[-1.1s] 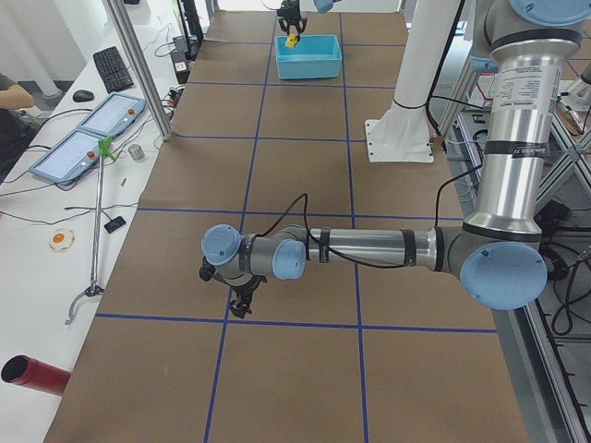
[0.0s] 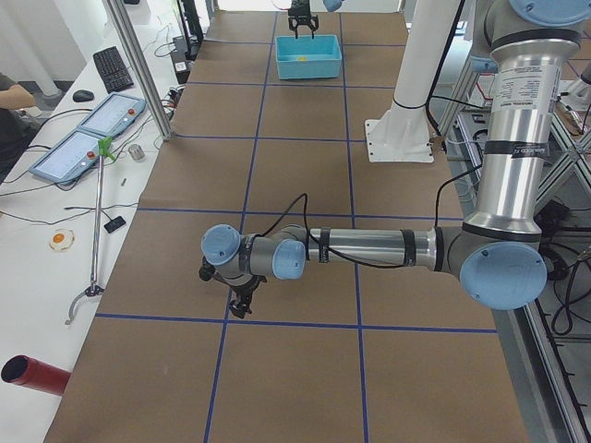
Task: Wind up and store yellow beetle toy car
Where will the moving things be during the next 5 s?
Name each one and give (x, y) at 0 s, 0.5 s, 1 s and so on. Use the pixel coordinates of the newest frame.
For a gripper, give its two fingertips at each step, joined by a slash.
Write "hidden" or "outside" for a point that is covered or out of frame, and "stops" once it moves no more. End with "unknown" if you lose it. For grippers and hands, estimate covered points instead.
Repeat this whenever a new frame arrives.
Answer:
robot's left gripper: (248, 311)/(263, 283) (249, 311)/(263, 283) (248, 311)/(263, 283) (248, 311)/(263, 283) (248, 311)/(263, 283) (248, 311)/(263, 283) (246, 314)/(260, 285) (242, 318)/(255, 287) (238, 314)/(252, 284) (237, 322)/(253, 291) (240, 326)/(256, 295)
robot's right gripper: (313, 41)/(298, 40) (311, 37)/(295, 36) (303, 17)/(291, 13) (305, 1)/outside outside outside outside outside (293, 2)/outside stops

